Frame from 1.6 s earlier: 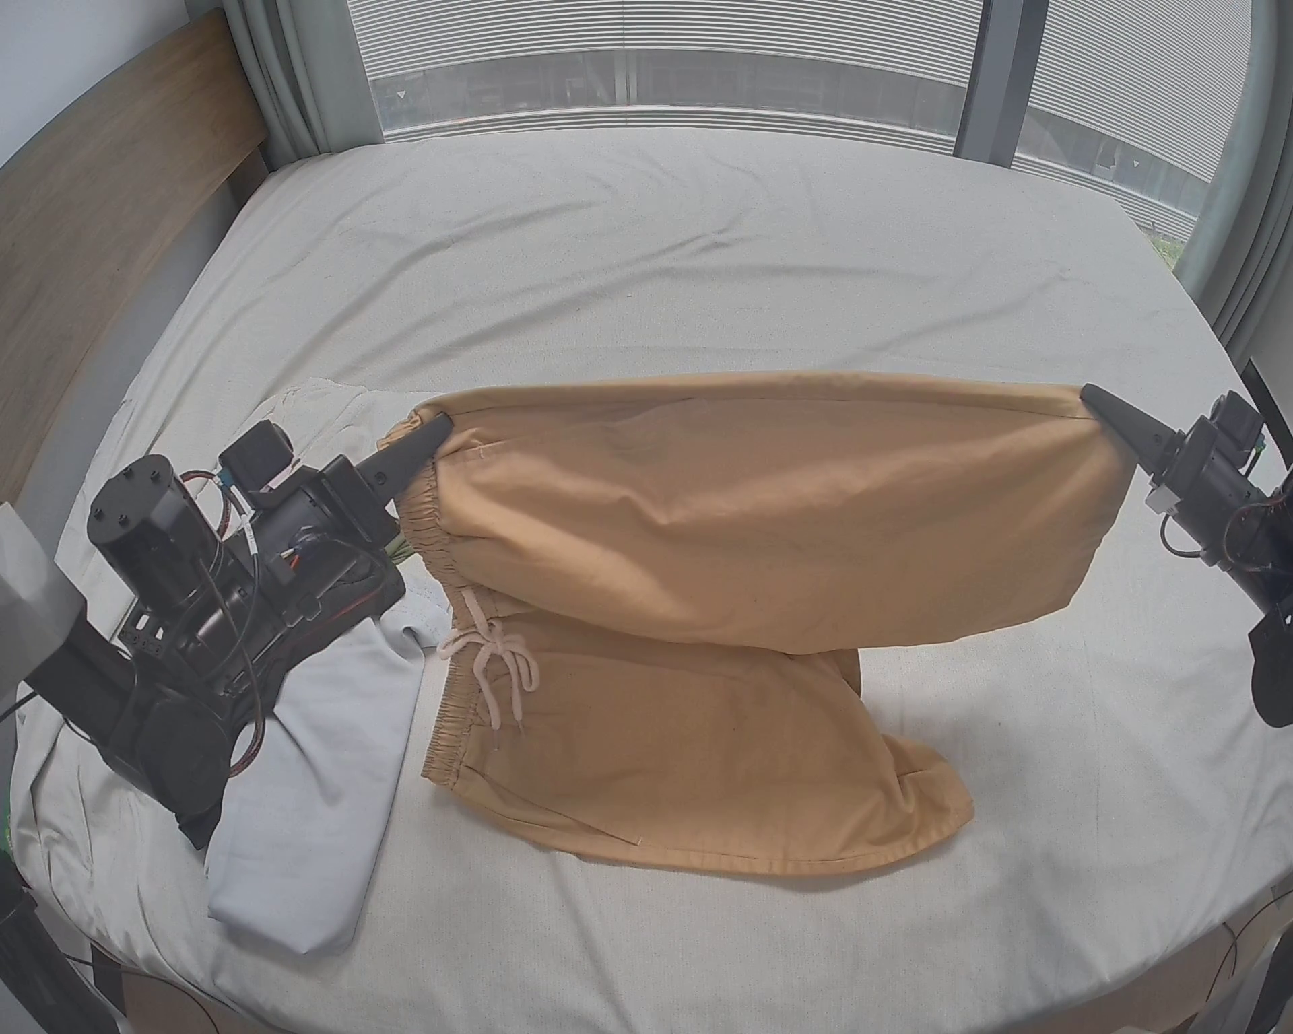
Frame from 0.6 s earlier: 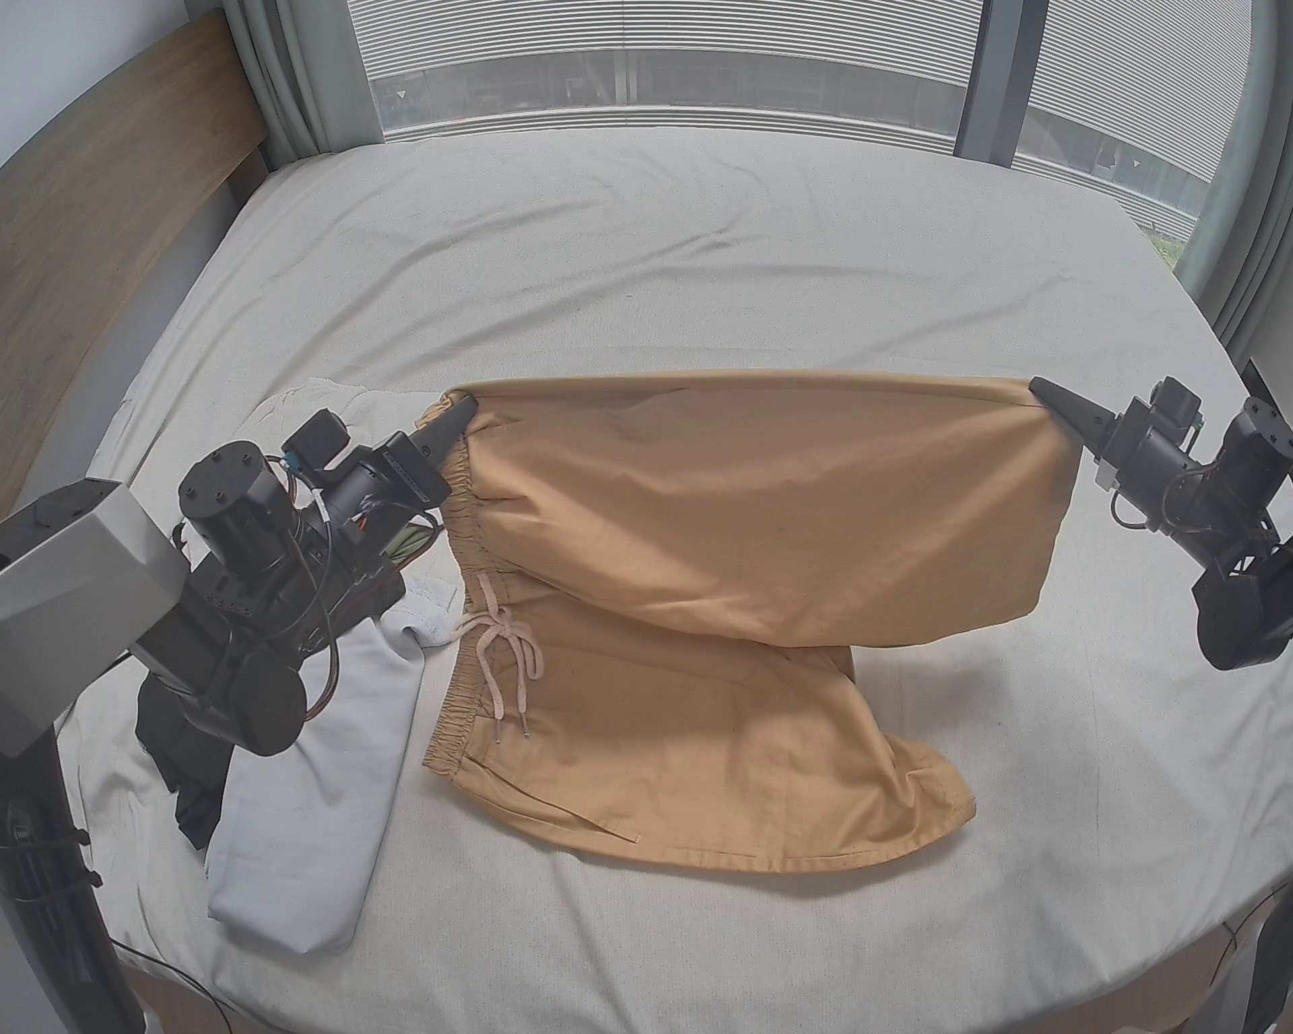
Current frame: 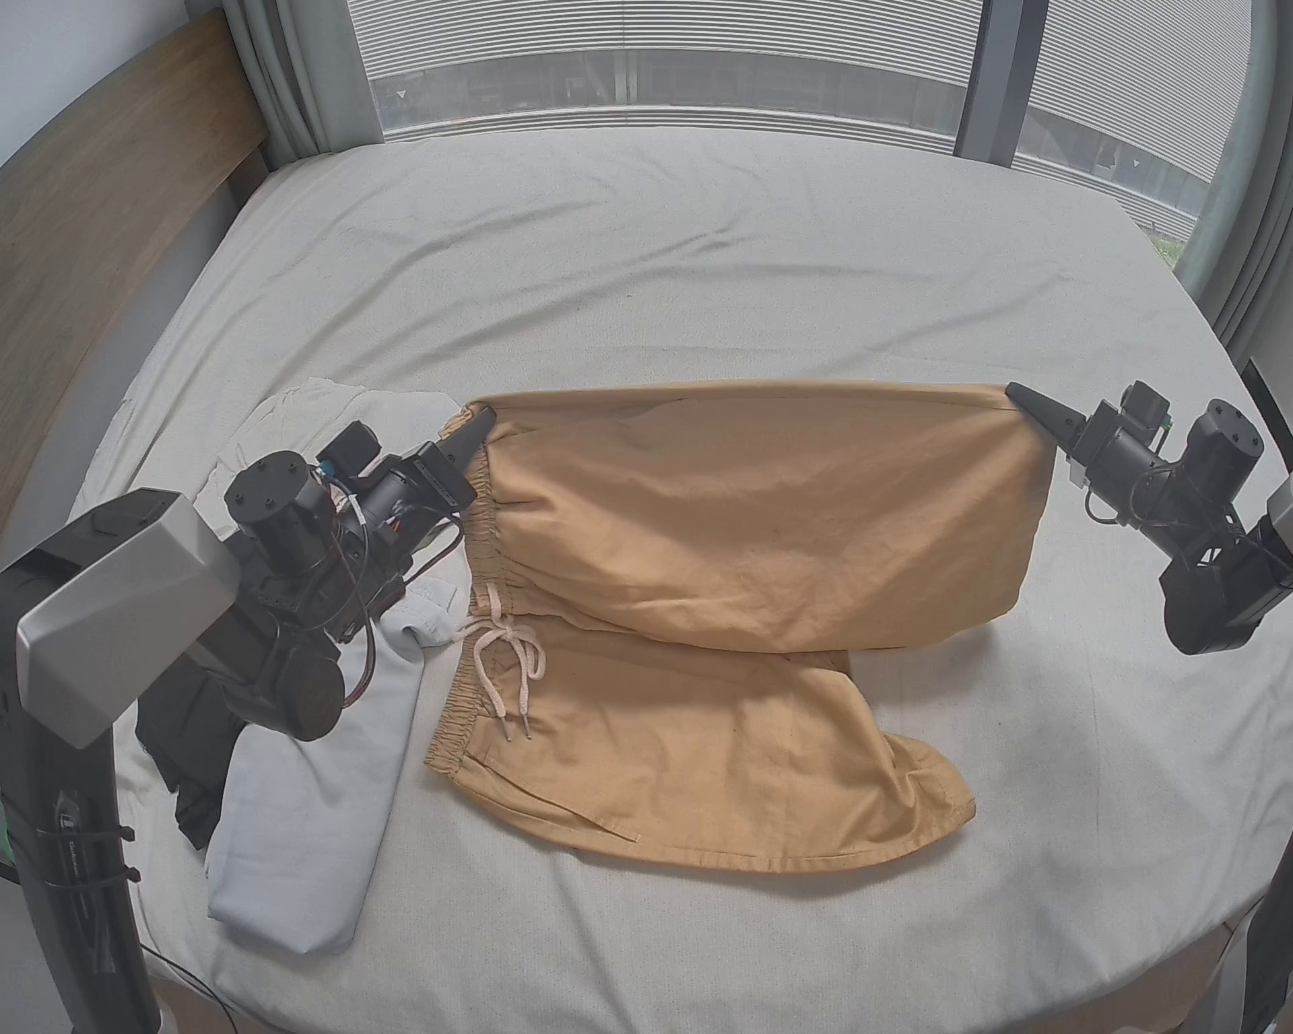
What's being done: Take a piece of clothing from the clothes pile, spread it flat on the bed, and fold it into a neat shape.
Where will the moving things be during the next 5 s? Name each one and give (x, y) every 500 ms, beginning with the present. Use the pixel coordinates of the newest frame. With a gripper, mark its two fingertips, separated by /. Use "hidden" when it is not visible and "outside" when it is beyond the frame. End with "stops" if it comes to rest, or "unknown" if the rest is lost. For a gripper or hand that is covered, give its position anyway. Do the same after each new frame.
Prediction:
tan drawstring shorts: (723, 606) (711, 625) (701, 642) stops
robot's left gripper: (482, 415)/(485, 414) (458, 415)/(512, 383) (437, 430)/(490, 389) (427, 538)/(480, 504) (408, 622)/(455, 601) (413, 637)/(464, 623) (413, 641)/(470, 636) (411, 638)/(467, 633) (416, 644)/(473, 639) stops
robot's right gripper: (1014, 385)/(1014, 387) (1002, 371)/(1010, 393) (1000, 387)/(1013, 420) (1019, 442)/(1029, 478) (970, 585)/(995, 598) (938, 660)/(970, 664) (916, 725)/(954, 717) (896, 776)/(926, 764) (909, 750)/(911, 749) (874, 774)/(876, 772) (785, 737)/(787, 735)

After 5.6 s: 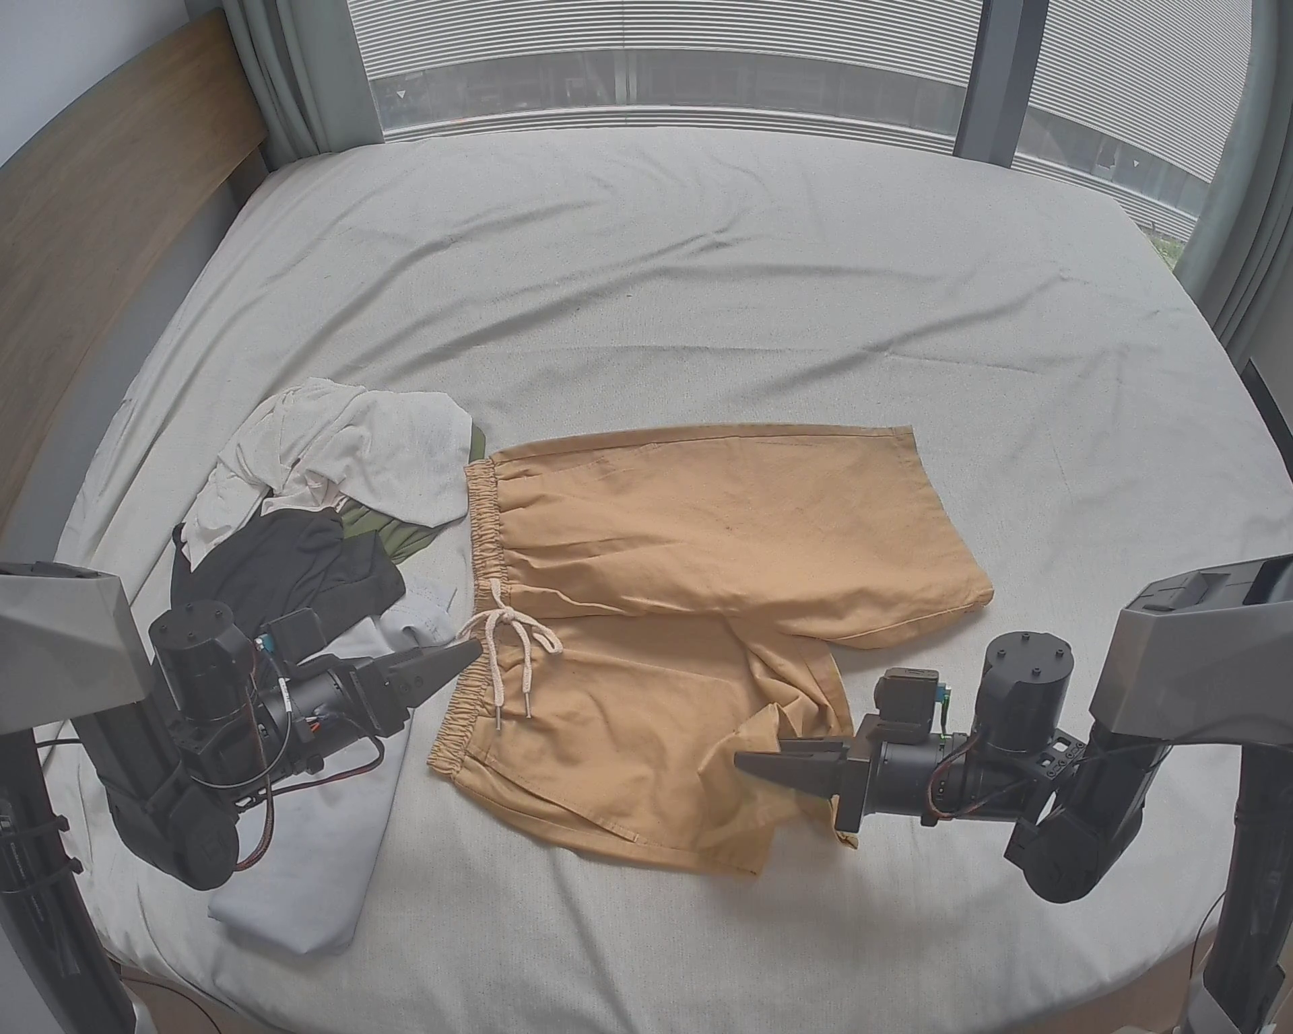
tan drawstring shorts: (691, 636) (691, 636) (691, 638) (691, 638) (691, 638) (691, 638) (693, 638) (699, 644) (703, 646) (710, 646) (716, 646)
robot's right gripper: (733, 756)/(748, 741) (727, 824)/(767, 775) (817, 852)/(861, 808) (846, 858)/(898, 834) (825, 861)/(879, 839) (827, 846)/(837, 842) (857, 835)/(860, 833) (925, 755)/(928, 755) (942, 703)/(945, 703) (966, 657)/(969, 658) (968, 628)/(971, 629)

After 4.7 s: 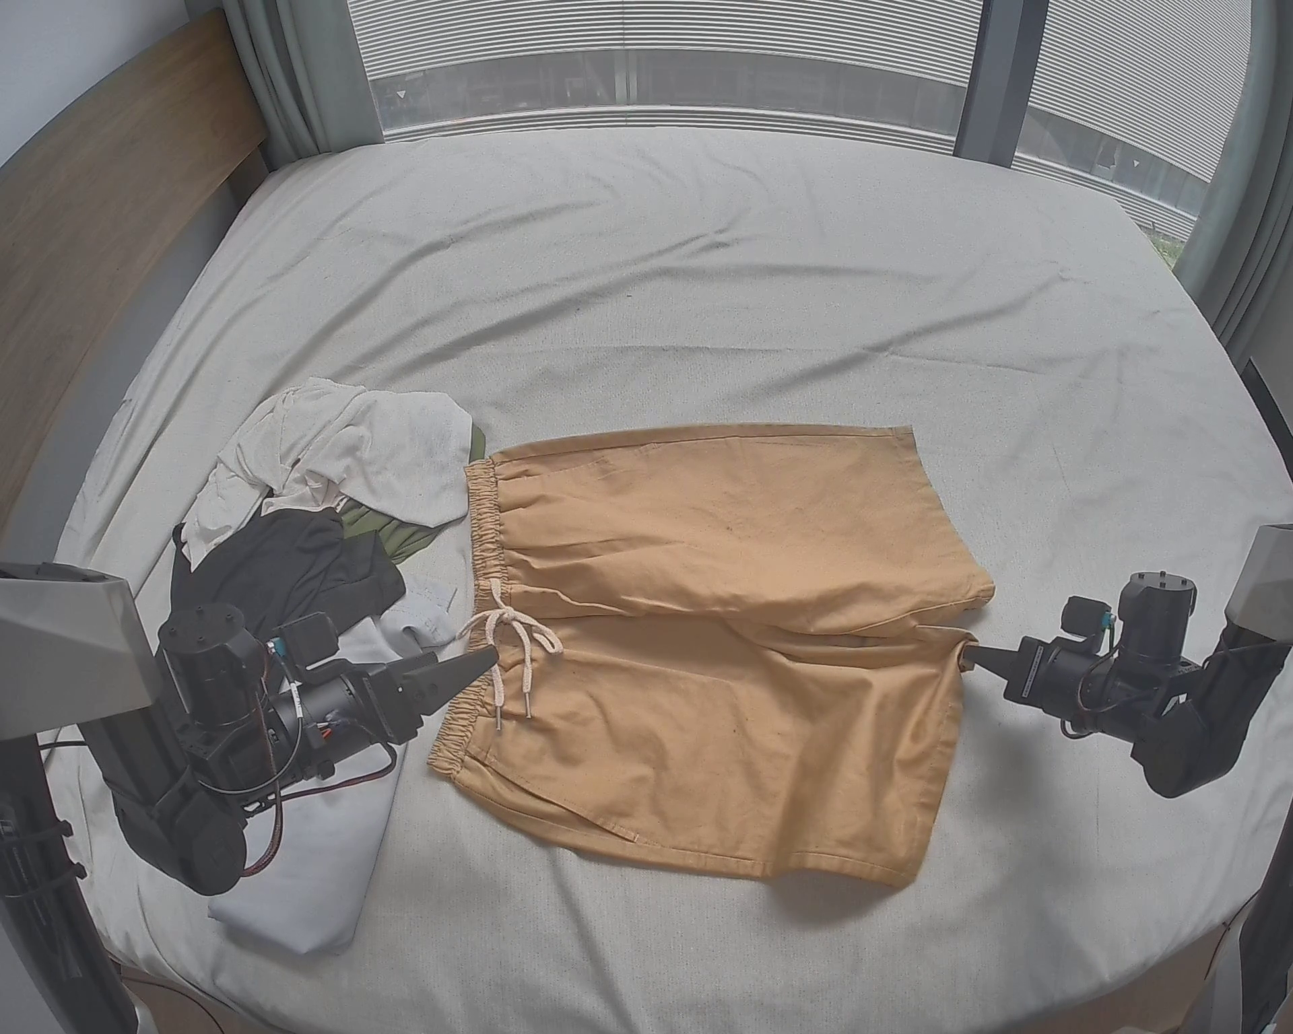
robot's left gripper: (434, 655)/(491, 653) (434, 656)/(492, 654) (433, 655)/(491, 654) (433, 658)/(491, 658) (433, 659)/(491, 659) (432, 657)/(490, 657) (431, 674)/(489, 673) (423, 749)/(483, 750) (426, 760)/(485, 759) (457, 770)/(461, 770) (456, 787)/(460, 788)
robot's right gripper: (968, 644)/(971, 645) (967, 631)/(976, 633) (972, 639)/(1022, 650) (946, 795)/(1000, 795) (926, 853)/(982, 851) (920, 853)/(952, 856) (945, 850)/(947, 850) (982, 845)/(984, 845) (983, 842)/(985, 842) (987, 852)/(989, 852) (983, 863)/(985, 863)

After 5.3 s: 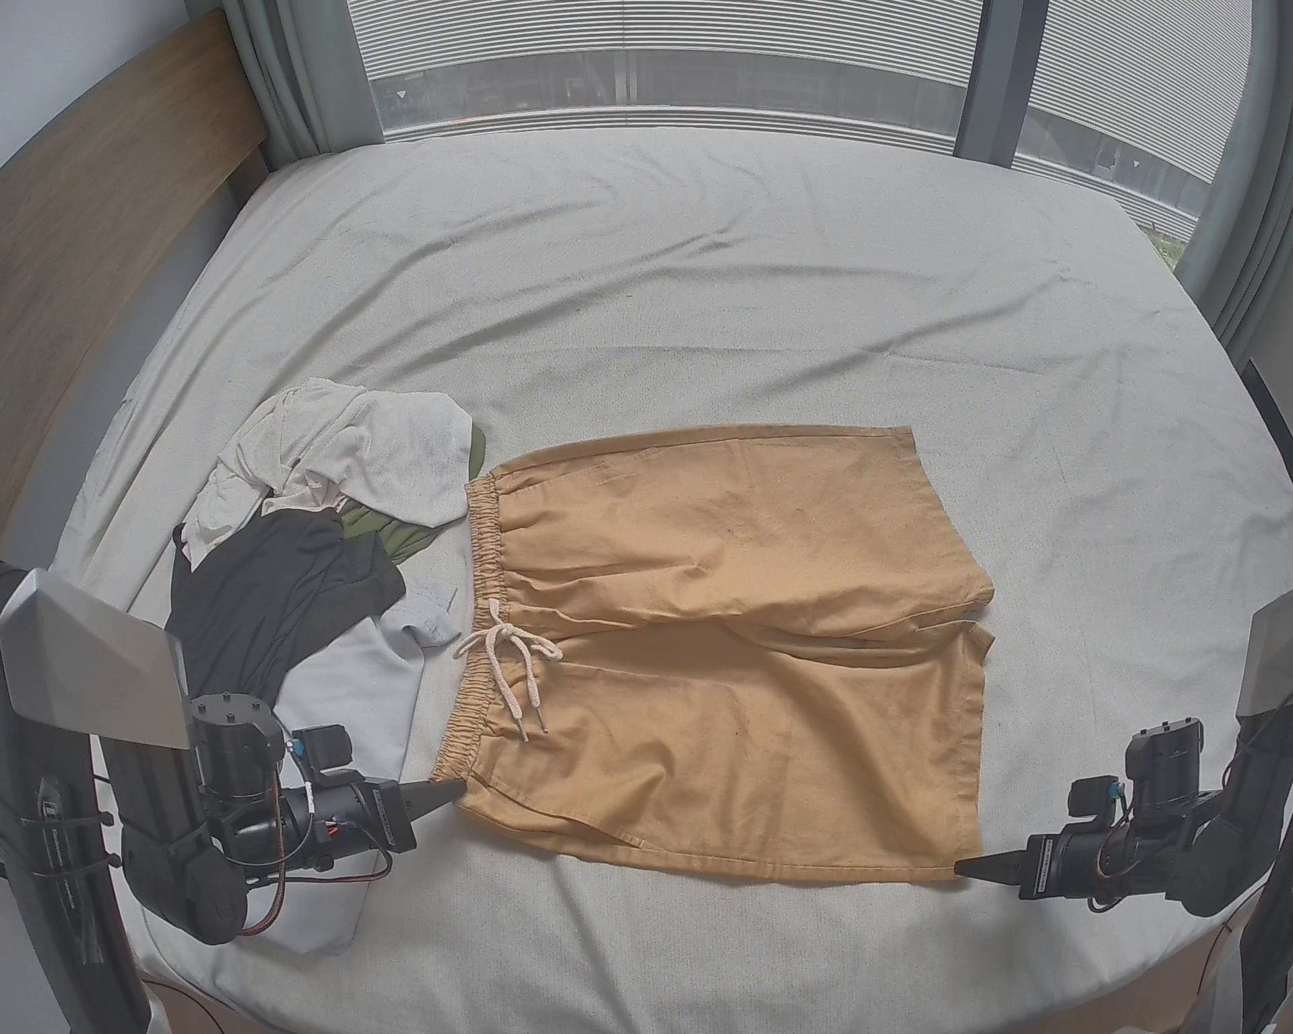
tan drawstring shorts: (723, 654) (723, 654) (728, 669) (733, 685) (735, 698) (732, 711) (725, 721) (722, 687) (722, 654) (734, 622) (741, 603)
robot's left gripper: (458, 786)/(463, 786) (459, 783)/(463, 784) (459, 783)/(464, 784) (458, 831)/(461, 831) (458, 884)/(461, 885) (458, 905)/(462, 906) (446, 903)/(450, 905) (465, 806)/(470, 809) (471, 747)/(475, 748) (474, 725)/(478, 726) (467, 700)/(471, 701)
robot's right gripper: (954, 864)/(1004, 862) (924, 854)/(976, 857) (957, 865)/(961, 865) (974, 891)/(978, 891) (983, 908)/(987, 907) (983, 916)/(987, 915) (987, 913)/(992, 912) (995, 768)/(998, 768) (997, 677)/(1000, 677) (1004, 562)/(1007, 563) (1019, 521)/(1022, 523)

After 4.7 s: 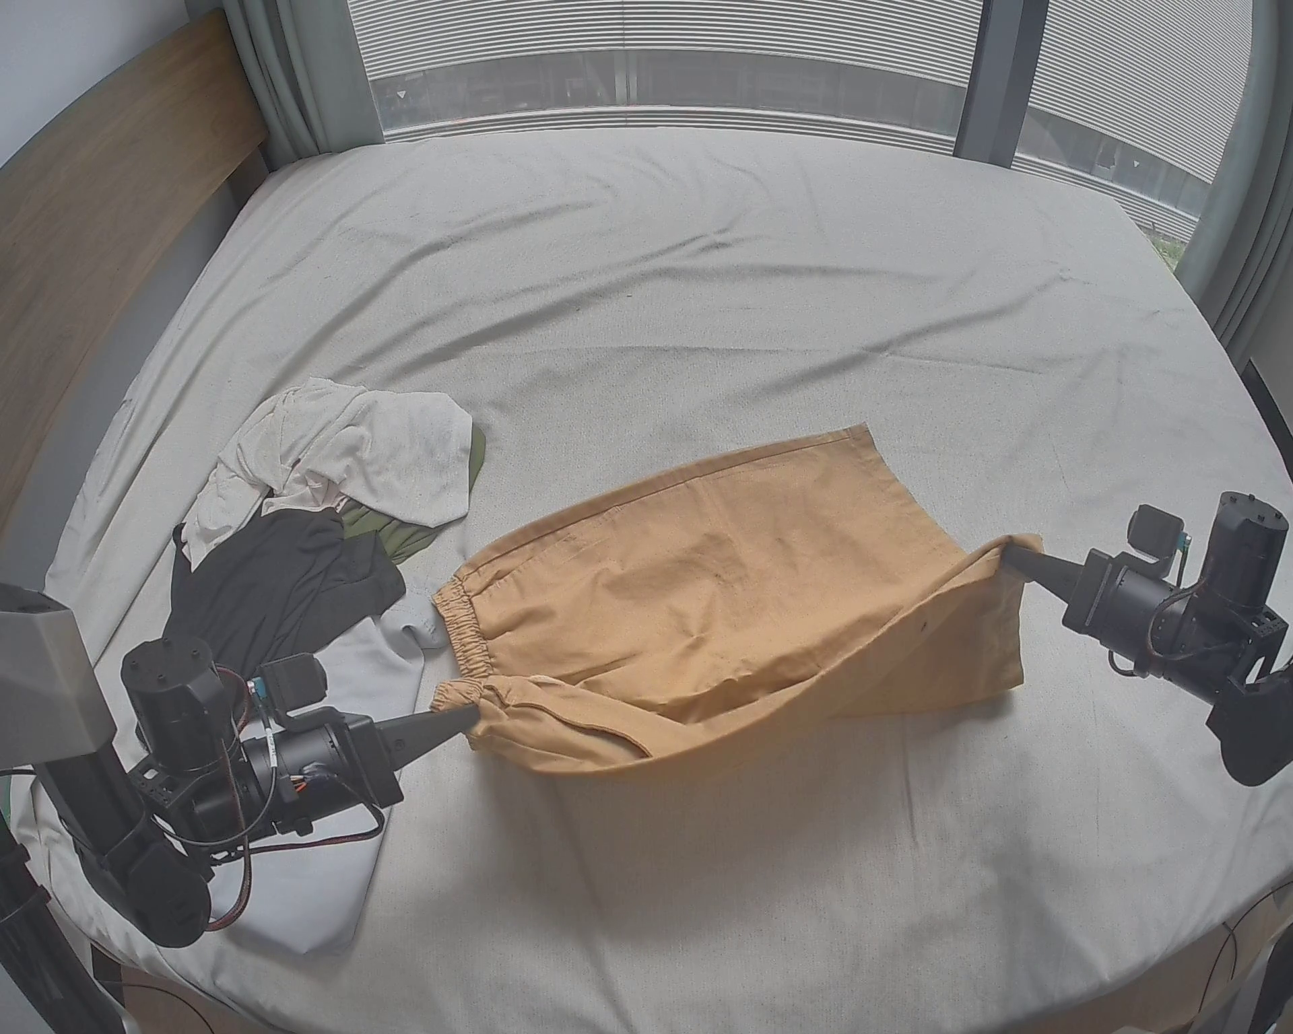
tan drawstring shorts: (739, 610) (741, 602) (741, 598) (738, 592) (734, 589) (730, 586) (726, 584) stops
robot's left gripper: (468, 708)/(472, 708) (466, 700)/(470, 700) (466, 686)/(469, 685) (463, 678)/(466, 677) (458, 663)/(461, 662) (453, 622)/(456, 619) (450, 605)/(453, 602) (437, 614)/(463, 594) (393, 588)/(443, 541) (431, 621)/(482, 581) (470, 661)/(528, 635)
robot's right gripper: (1011, 544)/(1013, 545) (1015, 510)/(1017, 511) (1004, 472)/(1006, 474) (990, 429)/(992, 432) (970, 427)/(973, 430) (952, 421)/(955, 423) (937, 417)/(940, 419) (910, 407)/(932, 420) (898, 402)/(944, 429) (930, 493)/(978, 523) (952, 587)/(1002, 615)

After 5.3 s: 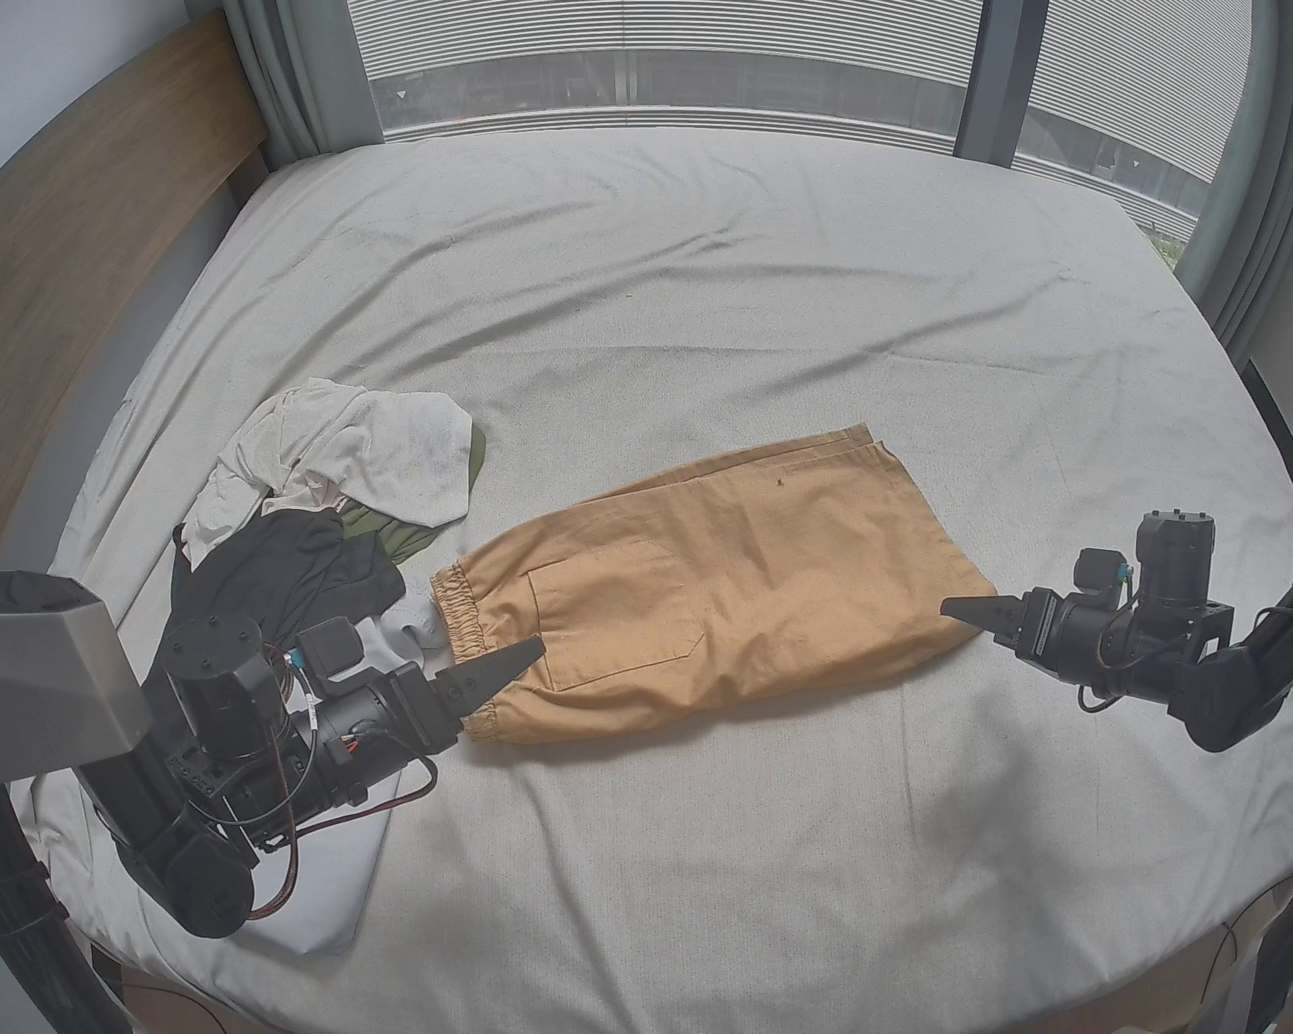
tan drawstring shorts: (717, 588) (717, 588) (717, 588) (717, 588) (717, 588) (717, 588) (721, 596) (730, 616) (739, 636) (770, 681) (802, 713)
robot's left gripper: (477, 668)/(537, 645) (477, 670)/(537, 647) (474, 665)/(533, 642) (470, 659)/(529, 635) (470, 657)/(529, 633) (470, 655)/(529, 631) (470, 655)/(529, 630) (470, 654)/(529, 629) (471, 656)/(529, 632) (476, 673)/(536, 649) (483, 696)/(543, 673)
robot's right gripper: (944, 604)/(997, 632) (923, 624)/(978, 650) (896, 605)/(950, 637) (856, 566)/(910, 600) (836, 559)/(889, 592) (828, 569)/(881, 599) (864, 583)/(867, 585) (874, 596)/(877, 598) (905, 663)/(909, 664) (936, 740)/(940, 740) (985, 760)/(988, 760)

